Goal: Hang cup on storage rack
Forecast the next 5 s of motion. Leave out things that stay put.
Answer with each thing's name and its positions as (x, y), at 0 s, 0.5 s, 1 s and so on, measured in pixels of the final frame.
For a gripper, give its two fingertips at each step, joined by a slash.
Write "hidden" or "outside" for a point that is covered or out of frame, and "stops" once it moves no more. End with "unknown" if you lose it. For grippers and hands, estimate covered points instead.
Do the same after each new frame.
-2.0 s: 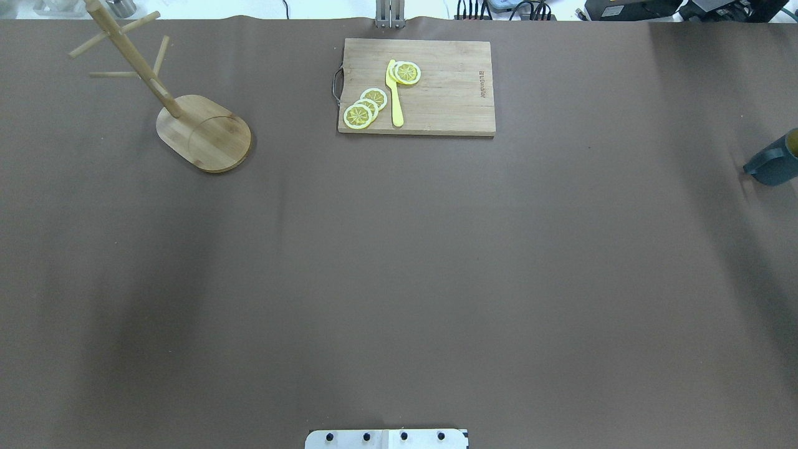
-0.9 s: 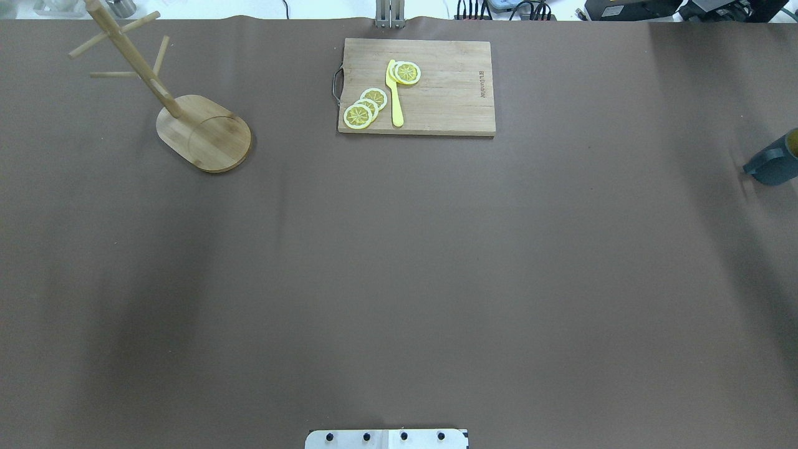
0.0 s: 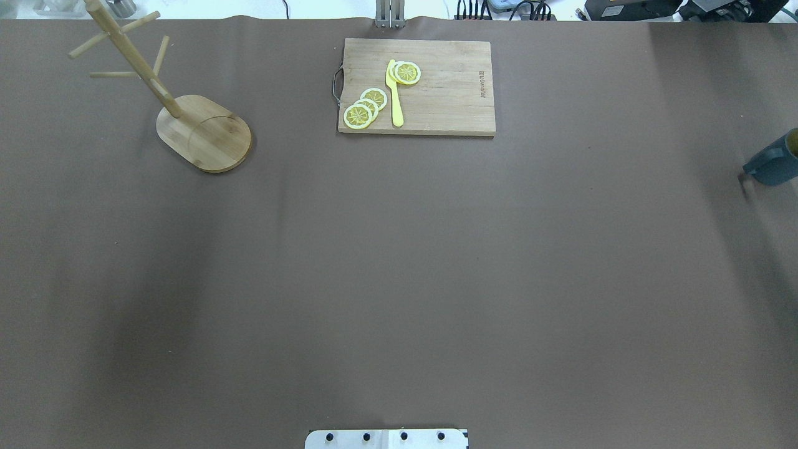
blue mug: (777, 158) (777, 158) (777, 158) (777, 158) (777, 158) (777, 158) (765, 148) (693, 154) (549, 195) (434, 232) (399, 248)
robot's right gripper: outside outside outside outside outside outside outside (717, 145)/(719, 144) (555, 190)/(556, 190) (441, 226)/(443, 225) (411, 241)/(414, 240)

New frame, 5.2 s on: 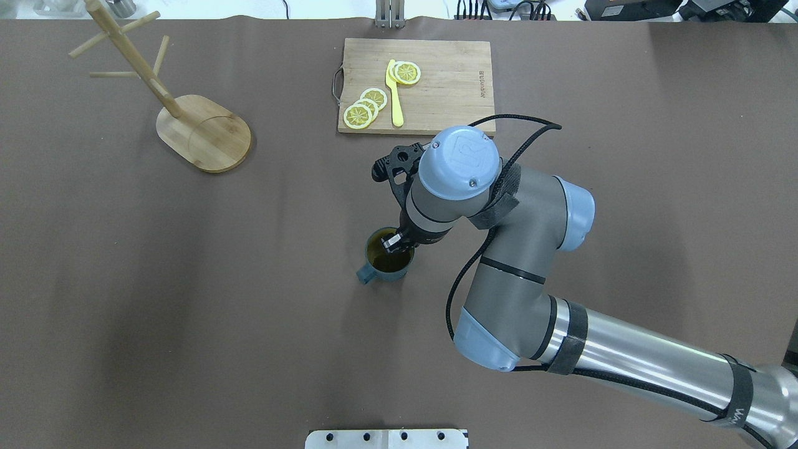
blue mug: (388, 253) (387, 252) (387, 252) (387, 252) (387, 252) (387, 252) (387, 252) (385, 252) (385, 252) (385, 248) (357, 208)
robot's left gripper: outside outside (60, 186)/(90, 195) (221, 208)/(249, 227) (302, 258)/(330, 288) (329, 257)/(349, 294) (341, 237)/(361, 271) (345, 247)/(363, 280) (350, 256)/(365, 282) (359, 266)/(364, 274) (342, 237)/(347, 243)
robot's right gripper: (407, 243)/(412, 241) (411, 221)/(444, 206) (514, 172)/(554, 156) (593, 159)/(632, 141) (662, 142)/(698, 124) (700, 144)/(736, 125) (712, 146)/(748, 128) stops

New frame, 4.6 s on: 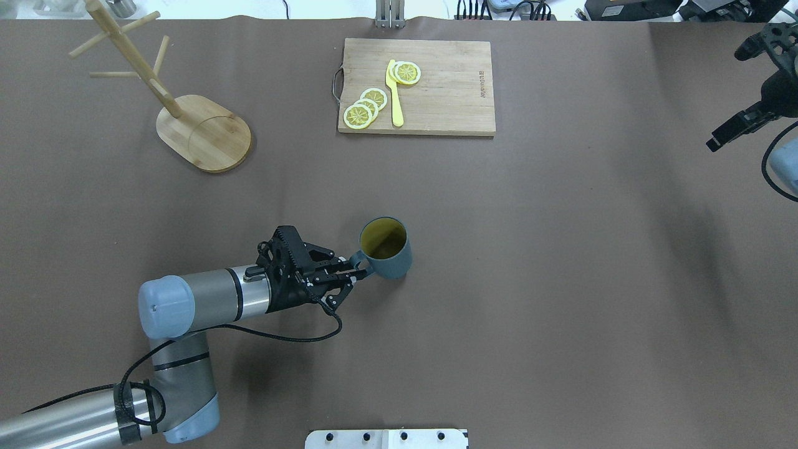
blue mug: (385, 247) (349, 196) (312, 146) (234, 35) (219, 5) (211, 2) (200, 6) (183, 19) (172, 21) (159, 25) (155, 28)
robot's left gripper: (359, 264)/(364, 273) (330, 222)/(336, 228) (281, 142)/(286, 142) (241, 74)/(242, 68) (226, 34)/(222, 23) (213, 25)/(207, 13) (198, 22)/(190, 10) (180, 35)/(171, 23) (169, 34)/(160, 22) (154, 38)/(145, 27) (155, 51)/(133, 21)

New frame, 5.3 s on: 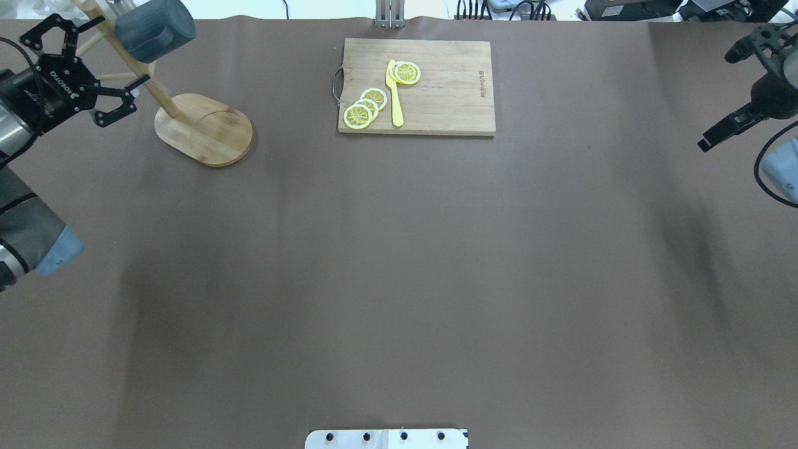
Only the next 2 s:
robot's left gripper: (147, 72)/(106, 20) (82, 111)/(43, 63) outside outside outside
robot's right gripper: (702, 146)/(738, 127) (702, 146)/(738, 128) (705, 146)/(741, 128) (730, 126)/(772, 112) outside

